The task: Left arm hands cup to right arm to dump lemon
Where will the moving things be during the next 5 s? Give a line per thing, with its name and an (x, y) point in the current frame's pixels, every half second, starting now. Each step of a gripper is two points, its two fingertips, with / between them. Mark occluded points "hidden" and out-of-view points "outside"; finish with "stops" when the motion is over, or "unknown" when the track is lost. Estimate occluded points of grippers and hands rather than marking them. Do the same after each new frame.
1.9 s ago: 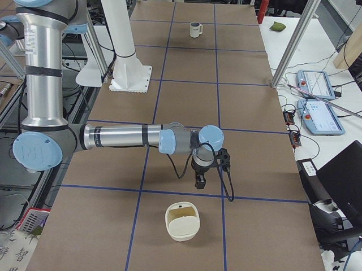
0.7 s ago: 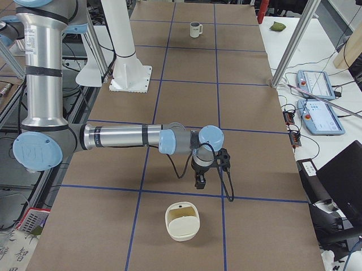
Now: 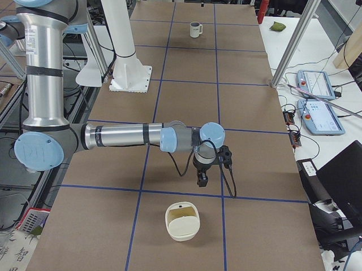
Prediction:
white mug: (196, 30) (196, 30) (196, 30) (196, 30) (196, 28) (197, 26) (202, 28) (208, 33) (212, 42) (215, 50) (215, 54)
robot's left gripper: (203, 6)/(202, 10) (201, 15)/(200, 19) (198, 22)/(197, 26) (196, 24)/(195, 28) (195, 27)/(195, 28) (196, 24)/(196, 24) (203, 22)/(203, 22) (205, 29)/(205, 29) (208, 38)/(209, 38) (214, 45)/(214, 45) (216, 50)/(216, 50)
robot's right gripper: (196, 165)/(199, 183) (198, 165)/(201, 184) (198, 165)/(201, 184) (198, 166)/(201, 184) (198, 165)/(202, 183) (203, 160)/(206, 178) (209, 149)/(213, 167) (210, 129)/(215, 145) (215, 106)/(220, 120) (212, 89)/(218, 101) (203, 75)/(209, 86)

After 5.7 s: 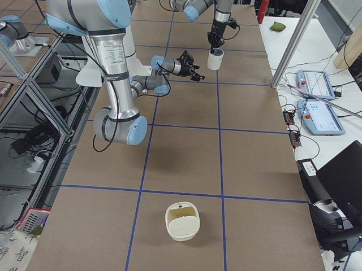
white mug: (215, 59) (212, 62) (210, 64) (208, 65) (207, 65) stops
robot's left gripper: (212, 53)/(213, 53) (209, 55)/(210, 56) (206, 58)/(206, 58) (205, 58)/(205, 59) (204, 58)/(205, 58) (204, 58)/(204, 59) (203, 58)/(203, 59) (201, 59)/(202, 59) (201, 60)/(201, 60) (201, 60)/(201, 60) (200, 53)/(206, 58)

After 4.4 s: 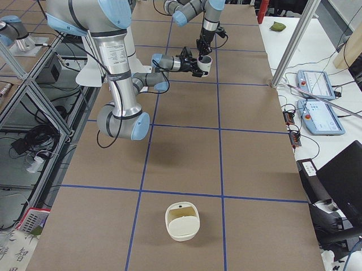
white mug: (204, 66) (204, 65) (205, 66) (206, 84) (208, 101) (209, 119) (203, 146) (198, 162) (195, 171) (191, 180) (188, 187)
yellow lemon slice: hidden hidden hidden hidden hidden (208, 121) (201, 148) hidden hidden hidden hidden
robot's left gripper: (201, 60)/(201, 60) (200, 55)/(204, 60) (206, 40)/(214, 46) (212, 33)/(221, 38) stops
robot's right gripper: (205, 65)/(208, 74) (205, 66)/(208, 74) (206, 65)/(209, 73) (208, 71)/(212, 81) (209, 90)/(212, 101) (211, 116)/(213, 129) (207, 142)/(209, 159) (198, 159)/(198, 177) (194, 173)/(191, 190) (197, 174)/(190, 186) (197, 180)/(189, 187)

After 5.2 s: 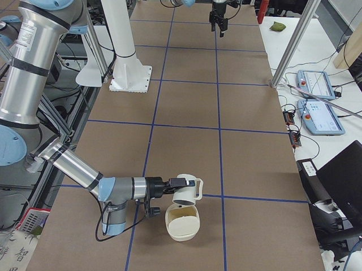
white mug: (186, 190) (187, 192) (187, 194) (188, 194) (188, 193) (196, 184) (210, 171) (224, 157) (233, 137) (240, 115) (236, 92)
robot's right gripper: (195, 183)/(188, 188) (195, 188)/(187, 188) (196, 192)/(189, 188) (197, 192)/(190, 187) (197, 193)/(190, 185) (204, 183)/(197, 177) (223, 166)/(214, 166) (233, 148)/(224, 158) (238, 131)/(234, 146) (241, 109)/(240, 124) (236, 88)/(236, 101)

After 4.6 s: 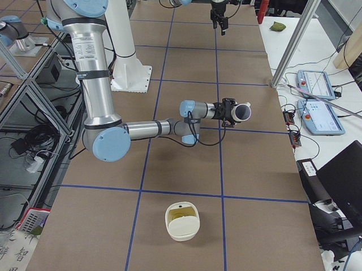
white mug: (241, 112) (235, 89) (224, 77) (214, 67) (210, 65) (208, 64) stops
robot's left gripper: (216, 29)/(223, 35) (217, 31)/(225, 37) (218, 35)/(224, 41) (215, 39)/(221, 45) (211, 43)/(218, 50) (207, 47)/(213, 54) (204, 51)/(209, 58) (203, 54)/(207, 59) stops
robot's right gripper: (241, 107)/(240, 122) (234, 86)/(235, 98) (224, 73)/(225, 84) (214, 67)/(216, 76) (209, 65)/(211, 73) stops

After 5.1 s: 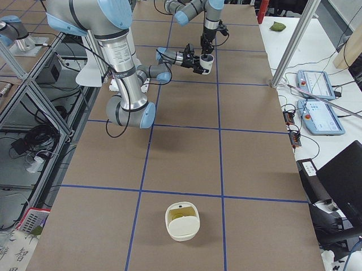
white mug: (206, 64) (206, 64) (206, 63) (208, 61) (213, 54) (218, 46) (215, 39) (212, 33) (210, 28) (207, 24) (204, 23)
robot's left gripper: (204, 55)/(206, 58) (204, 56)/(205, 58) (205, 56)/(205, 57) (206, 55)/(206, 55) (214, 48)/(214, 49) (218, 39)/(218, 39) (214, 32)/(214, 32) (213, 25)/(213, 26) (211, 23)/(211, 23) (207, 19)/(207, 19) (204, 17)/(204, 18)
robot's right gripper: (207, 64)/(209, 72) (207, 64)/(209, 72) (206, 62)/(208, 71) (203, 62)/(205, 71) (202, 63)/(204, 72) (201, 63)/(204, 72) (209, 71)/(212, 80) (217, 89)/(222, 98) (216, 116)/(223, 128) (204, 140)/(210, 156) (197, 160)/(204, 177)

